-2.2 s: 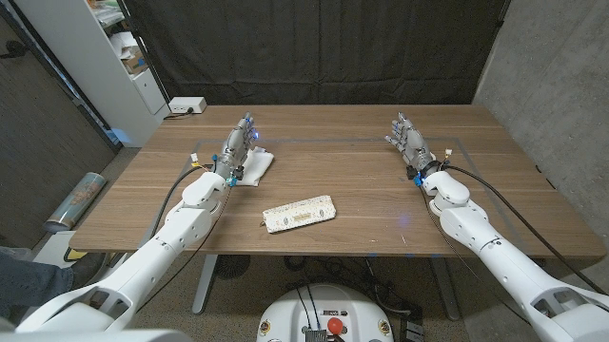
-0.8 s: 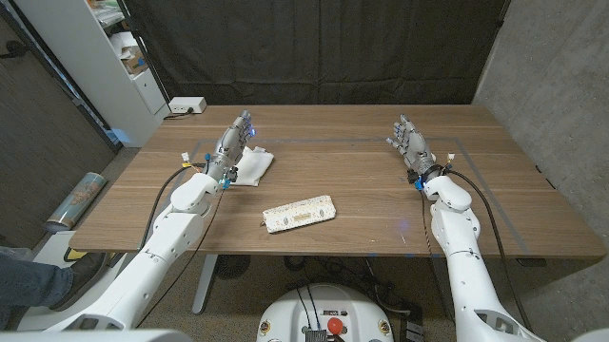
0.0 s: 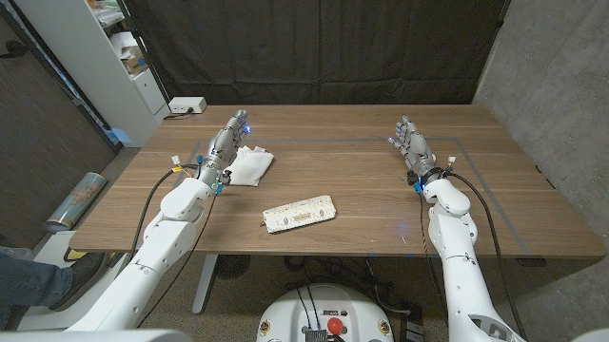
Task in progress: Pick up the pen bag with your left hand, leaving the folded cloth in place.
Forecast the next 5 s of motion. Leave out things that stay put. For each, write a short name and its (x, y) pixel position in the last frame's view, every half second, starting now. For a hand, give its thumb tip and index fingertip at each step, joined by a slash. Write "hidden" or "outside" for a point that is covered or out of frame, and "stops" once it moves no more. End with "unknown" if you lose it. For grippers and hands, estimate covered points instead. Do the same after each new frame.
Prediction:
left robot hand: (245, 116)/(243, 110) (242, 117)/(241, 111) (242, 118)/(242, 112) (242, 120)/(243, 113) (244, 121)/(245, 113) (248, 125)/(251, 115) (254, 131)/(256, 117) (258, 136)/(259, 119) (262, 141)/(261, 122) (269, 148)/(262, 124) (273, 156)/(260, 127)

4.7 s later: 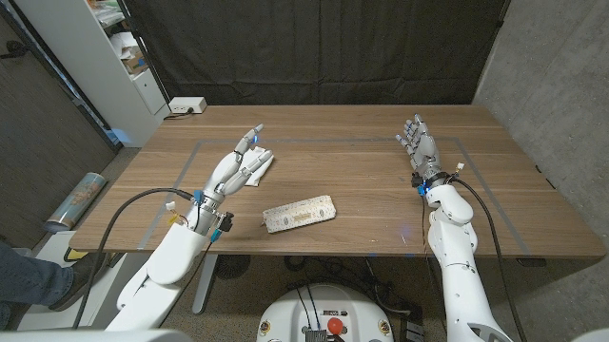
left robot hand: (271, 152)/(262, 125) (274, 159)/(258, 128) (279, 167)/(261, 131) (284, 175)/(263, 135) (287, 182)/(266, 140) (289, 188)/(269, 146) (290, 192)/(272, 151) (293, 196)/(276, 158) (299, 203)/(284, 164) (305, 210)/(292, 171) (310, 216)/(298, 177)

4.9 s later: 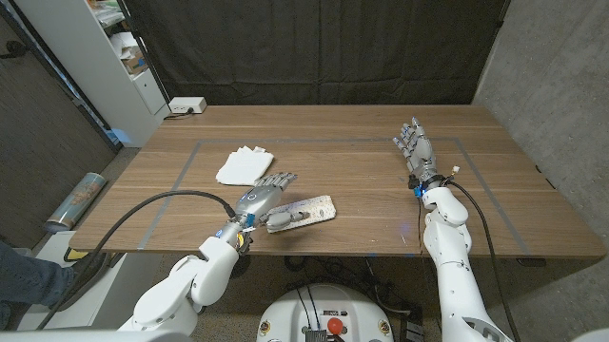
left robot hand: (309, 215)/(297, 176) (313, 219)/(303, 181) (314, 223)/(303, 185) (315, 225)/(304, 189) (316, 227)/(306, 192) (317, 230)/(308, 196) (317, 231)/(308, 200) (312, 227)/(306, 202) (304, 219)/(303, 200) (298, 213)/(300, 199) (294, 211)/(298, 197)

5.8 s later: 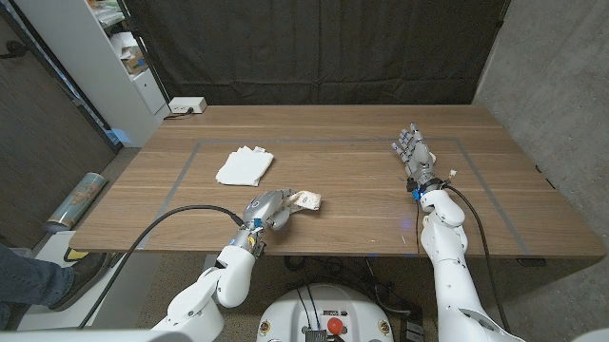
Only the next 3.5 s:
cream patterned pen bag: (290, 202) (291, 198) (292, 194) (292, 190) (293, 183) (293, 175) (293, 169) (292, 164)
left robot hand: (289, 208)/(293, 195) (289, 204)/(293, 191) (289, 200)/(294, 187) (289, 195)/(294, 182) (289, 189)/(295, 175) (288, 182)/(294, 168) (286, 177)/(294, 162) (285, 172)/(293, 156)

